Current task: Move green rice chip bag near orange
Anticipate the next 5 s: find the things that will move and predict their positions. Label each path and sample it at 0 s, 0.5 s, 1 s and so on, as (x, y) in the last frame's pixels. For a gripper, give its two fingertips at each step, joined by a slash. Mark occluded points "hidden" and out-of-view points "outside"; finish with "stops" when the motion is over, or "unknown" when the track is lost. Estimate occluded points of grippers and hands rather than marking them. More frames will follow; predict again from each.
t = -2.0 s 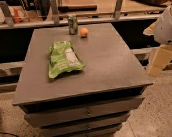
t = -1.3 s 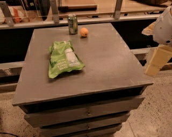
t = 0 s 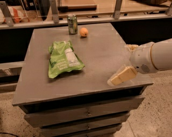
green rice chip bag: (64, 59) (64, 59) (64, 59) (64, 59) (64, 59) (64, 59) (64, 59) (64, 59) (64, 59) (65, 58) (68, 56)
robot gripper: (109, 83)/(126, 47) (106, 81)/(124, 45) (99, 79)/(116, 45) (89, 77)/(105, 46) (80, 76)/(94, 47) (75, 73)/(88, 45) (70, 70)/(83, 44) (66, 70)/(78, 47) (63, 69)/(72, 50) (62, 68)/(69, 53) (65, 66)/(71, 54)

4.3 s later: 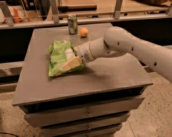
green rice chip bag: (64, 59) (67, 57) (70, 55) (78, 53) (101, 47) (121, 39) (126, 32) (132, 26) (125, 20) (118, 20) (120, 18)
robot gripper: (61, 69)/(69, 52) (64, 67)/(71, 53) (67, 65)/(73, 55) (75, 62)/(79, 54) (98, 56)/(102, 49) (117, 49)/(122, 42) (122, 42)/(127, 36) (127, 36)/(132, 29) (121, 30)/(126, 24) (114, 29)/(119, 22) (117, 28)/(121, 22)

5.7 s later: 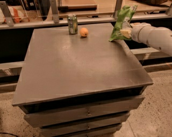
green rice chip bag: (123, 24) (116, 23) (111, 22) (107, 23) (104, 24) (103, 26) (102, 28) (102, 28) (103, 29) (105, 29) (105, 29)
robot gripper: (120, 31)/(124, 26) (114, 30)/(118, 24) (110, 28)/(113, 23) (106, 29)/(110, 24) (104, 30)/(107, 24) (103, 31)/(106, 25) (102, 32)/(105, 26) (102, 32)/(106, 25) (103, 32)/(108, 24) (104, 35)/(114, 21) (108, 35)/(122, 18)

